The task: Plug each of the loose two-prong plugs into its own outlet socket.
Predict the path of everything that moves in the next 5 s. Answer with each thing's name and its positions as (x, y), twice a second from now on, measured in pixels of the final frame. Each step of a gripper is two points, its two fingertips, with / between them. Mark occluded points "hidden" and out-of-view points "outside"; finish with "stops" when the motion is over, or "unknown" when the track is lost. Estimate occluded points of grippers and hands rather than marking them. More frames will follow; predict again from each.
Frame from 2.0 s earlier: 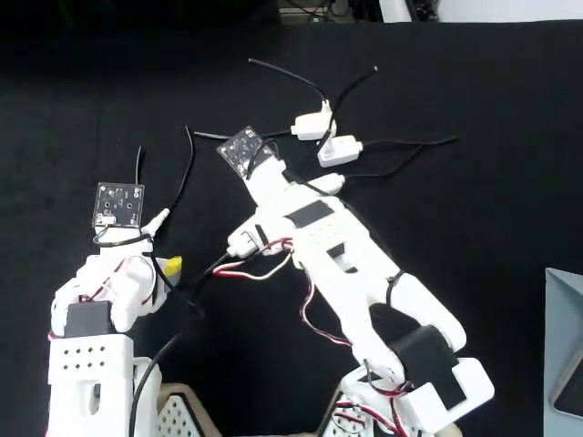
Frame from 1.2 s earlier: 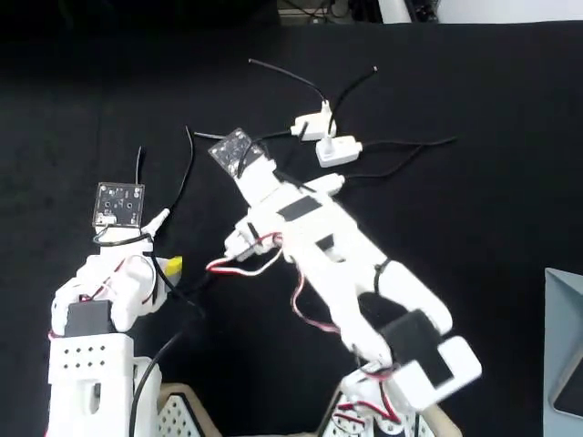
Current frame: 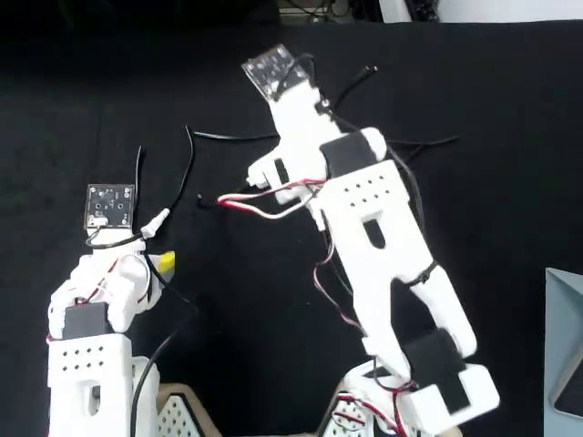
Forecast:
white two-prong plug with black cord: (154, 224) (154, 224) (154, 224) (154, 224) hidden hidden hidden (212, 262) stops
left gripper: (171, 257)/(130, 254) (165, 247)/(127, 240) (159, 238)/(124, 225) (158, 232)/(128, 218) (165, 233)/(142, 223) (173, 233)/(157, 227) (181, 243)/(154, 237) (190, 253)/(152, 247) (169, 257)/(136, 257) (140, 260)/(116, 266) (135, 262)/(113, 269)
right gripper: (270, 150)/(301, 154) (279, 166)/(310, 167) (289, 182)/(320, 180) (297, 194)/(328, 190) (305, 200)/(336, 193) (313, 206)/(344, 197) (303, 217)/(335, 209) (293, 227)/(325, 221) (254, 242)/(287, 235) (208, 257)/(241, 251) (199, 263)/(224, 256)

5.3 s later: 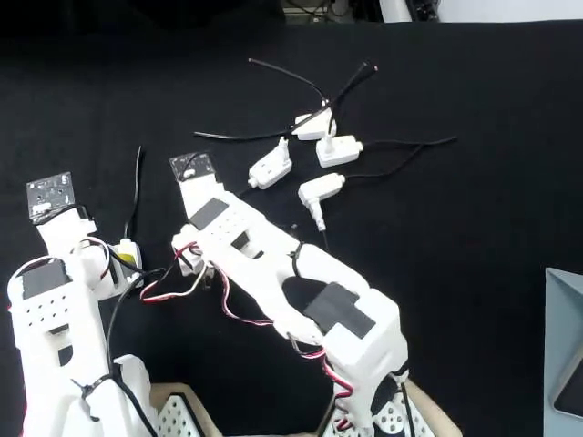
white two-prong plug with black cord: (210, 264) hidden (205, 245) (225, 261) (240, 274) hidden hidden hidden (282, 253) stops
white outlet socket with black cord: (127, 266) (127, 266) (127, 266) hidden hidden hidden hidden hidden (127, 266) (127, 266) (154, 259)
left gripper: (136, 263)/(113, 269) (136, 263)/(113, 269) (125, 242)/(101, 252) (180, 225)/(142, 226) (227, 214)/(176, 208) (235, 230)/(184, 218) (243, 246)/(192, 227) (187, 234)/(135, 225) (146, 237)/(95, 233) (151, 270)/(109, 263) (174, 278)/(139, 264)
right gripper: (199, 265)/(218, 257) (191, 259)/(209, 249) (200, 256)/(216, 245) (218, 275)/(236, 262) (233, 290)/(251, 276) (234, 291)/(251, 277) (234, 292)/(251, 278) (254, 270)/(271, 260) (270, 254)/(287, 246) (273, 253)/(291, 245) (274, 252)/(292, 245)

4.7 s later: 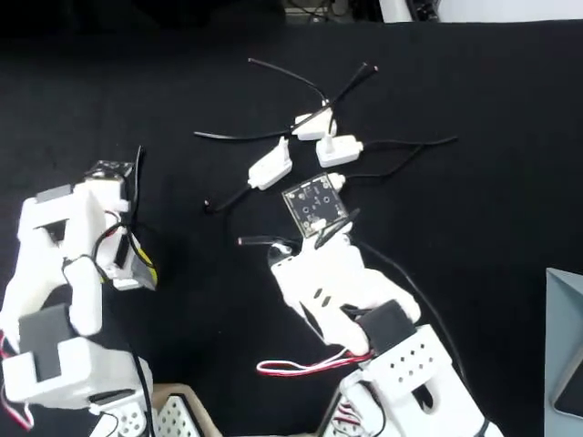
white two-prong plug with black cord: (285, 252) (285, 252) (285, 252) (272, 260) (228, 255) hidden hidden hidden hidden hidden hidden
white outlet socket with black cord: (127, 266) (171, 254) (200, 252) (200, 252) (200, 252) hidden hidden hidden hidden hidden hidden
white outlet socket with black cord: (270, 168) (270, 168) (276, 170) (276, 170) (276, 170) (276, 170) (276, 170) (276, 170) (276, 170) (276, 170) (282, 166)
left gripper: (153, 284)/(114, 275) (188, 273)/(156, 258) (212, 267)/(184, 249) (152, 258)/(119, 249) (120, 270)/(84, 270) (110, 277)/(74, 281) stops
right gripper: (274, 252)/(292, 245) (274, 252)/(292, 245) (274, 252)/(292, 245) (261, 266)/(278, 254) (219, 263)/(235, 250) (197, 261)/(212, 247) (192, 262)/(207, 248) (188, 264)/(202, 249) (187, 264)/(201, 249) (188, 257)/(203, 243) (219, 202)/(234, 190)

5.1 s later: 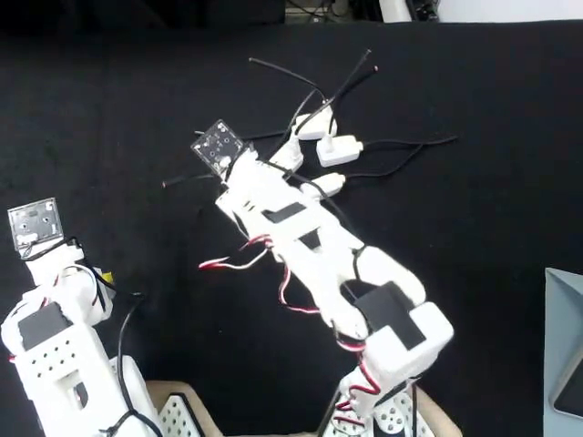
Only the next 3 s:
left gripper: (111, 278)/(75, 282) (113, 277)/(76, 281) (113, 275)/(79, 278) (114, 263)/(91, 265) (133, 244)/(118, 244) (150, 247)/(136, 246) (150, 249)/(137, 248)
right gripper: (227, 188)/(242, 177) (222, 194)/(244, 179) (230, 203)/(257, 186) (287, 222)/(309, 215) (315, 236)/(334, 235) (317, 258)/(335, 255) (321, 281)/(338, 277)

